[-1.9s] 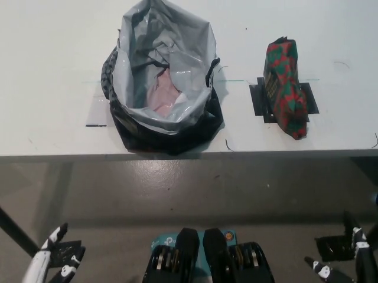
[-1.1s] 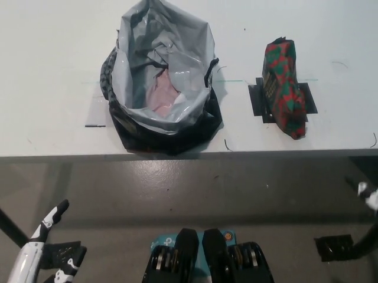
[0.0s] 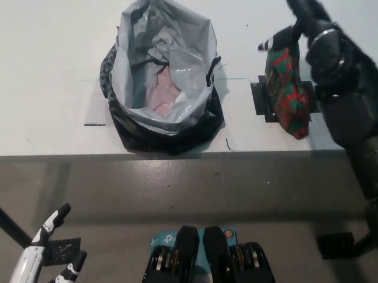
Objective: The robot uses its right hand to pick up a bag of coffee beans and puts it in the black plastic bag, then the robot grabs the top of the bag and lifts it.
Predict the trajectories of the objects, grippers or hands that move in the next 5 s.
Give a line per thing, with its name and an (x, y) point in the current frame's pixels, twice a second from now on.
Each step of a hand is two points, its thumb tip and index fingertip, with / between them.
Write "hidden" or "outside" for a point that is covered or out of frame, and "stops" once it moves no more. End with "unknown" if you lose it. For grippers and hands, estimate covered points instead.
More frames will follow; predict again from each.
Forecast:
red and green coffee bag: (288, 87) (288, 87) (287, 87) (285, 87) (286, 87) (294, 90) (302, 93) (306, 96) (308, 92) (301, 81) (292, 45)
left robot hand: (84, 253)/(68, 206) (83, 263)/(69, 212) (84, 264)/(70, 213) (82, 264)/(68, 214) (81, 263)/(67, 212) (80, 260)/(65, 209) (76, 261)/(61, 212) (74, 261)/(59, 213) (74, 260)/(59, 213) (73, 260)/(58, 213) (71, 261)/(56, 214)
right robot hand: (259, 48)/(278, 0) (273, 64)/(283, 15) (276, 70)/(299, 19) (262, 77)/(283, 30) (259, 88)/(279, 42) (277, 94)/(295, 52) (289, 82)/(314, 56) (305, 75)/(332, 66) (320, 70)/(340, 76) (318, 65)/(325, 76) (312, 37)/(305, 42)

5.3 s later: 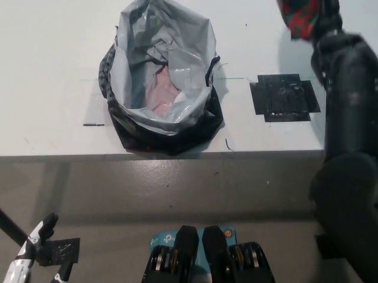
red and green coffee bag: (297, 0) hidden (150, 7) (165, 57) (161, 80) (160, 79) (159, 79) stops
left robot hand: (70, 261)/(55, 215) (69, 260)/(54, 215) (70, 259)/(55, 212) (70, 259)/(55, 212) (70, 256)/(55, 210) (47, 207)/(32, 138) (42, 86)/(24, 29) (121, 17)/(98, 4) (172, 41)/(152, 7) (146, 34)/(126, 2) (130, 30)/(108, 3)
right robot hand: (319, 0)/(310, 0) outside (168, 0)/(177, 0) (157, 13)/(165, 1) (161, 17)/(177, 0) (160, 14)/(187, 0) (178, 5)/(211, 0) (189, 20)/(223, 0) (195, 34)/(226, 0) (198, 40)/(223, 0) (187, 46)/(207, 0)

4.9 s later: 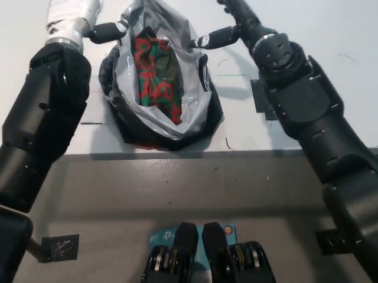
red and green coffee bag: (158, 77) (159, 77) (156, 77) (154, 76) (149, 75) (146, 72) (154, 71) (166, 71) (180, 47) (188, 22) hidden
black plastic bag: (160, 81) (161, 81) (162, 80) (163, 79) (164, 79) (164, 80) (170, 79) (180, 76) (190, 59) (196, 26) (200, 1)
left robot hand: (128, 24)/(105, 0) (141, 52)/(118, 15) (151, 69)/(124, 39) (150, 72)/(124, 47) (127, 78)/(102, 55) (109, 87)/(91, 71) (118, 84)/(98, 74) (126, 73)/(106, 66) (135, 38)/(118, 36) (141, 11)/(123, 11) outside
right robot hand: (190, 44)/(211, 0) (176, 57)/(188, 0) (176, 72)/(194, 18) (187, 84)/(206, 35) (208, 76)/(217, 46) (220, 66)/(225, 48) (226, 64)/(233, 46) (234, 65)/(249, 56) (239, 34)/(255, 34) (240, 3)/(254, 4) outside

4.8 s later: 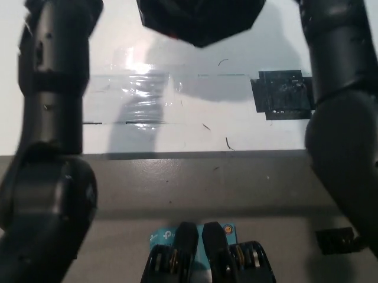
red and green coffee bag: hidden hidden hidden hidden (113, 55) (118, 58) (121, 57) (120, 57) (120, 57) (119, 58) (122, 61)
black plastic bag: (200, 1) hidden hidden (113, 31) (118, 67) (125, 66) stops
left robot hand: outside outside outside outside (72, 45)/(64, 51) (50, 24)/(64, 37) (28, 0)/(59, 6) (15, 0)/(53, 0) (13, 0)/(50, 0) (0, 109)/(32, 83) (0, 156)/(0, 125)
right robot hand: outside outside outside outside (153, 61)/(170, 47) (169, 73)/(182, 42) (165, 31)/(184, 9) (204, 0)/(224, 0) outside (315, 75)/(351, 17) (354, 125)/(377, 74)

